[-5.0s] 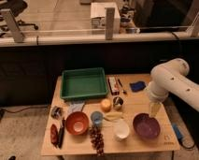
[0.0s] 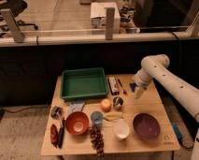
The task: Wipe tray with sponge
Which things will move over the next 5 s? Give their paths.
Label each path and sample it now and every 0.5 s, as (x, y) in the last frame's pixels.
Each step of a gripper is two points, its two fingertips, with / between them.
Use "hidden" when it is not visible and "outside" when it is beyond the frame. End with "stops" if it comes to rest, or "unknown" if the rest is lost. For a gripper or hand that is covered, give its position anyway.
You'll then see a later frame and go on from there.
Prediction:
robot's right gripper: (137, 97)/(135, 79) (137, 96)/(135, 79) (138, 95)/(136, 78) (139, 95)/(137, 78) (139, 94)/(137, 78) (139, 94)/(137, 78) (139, 94)/(137, 78) (139, 95)/(137, 79) (138, 95)/(137, 80) (138, 95)/(137, 81) (137, 94)/(137, 84)

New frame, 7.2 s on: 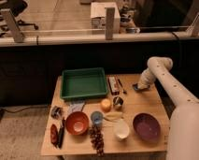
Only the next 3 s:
robot's right gripper: (141, 89)/(141, 83) (143, 95)/(142, 79) (145, 95)/(142, 79) (148, 95)/(142, 80) (148, 96)/(142, 81) (148, 97)/(141, 82) (145, 95)/(142, 88)

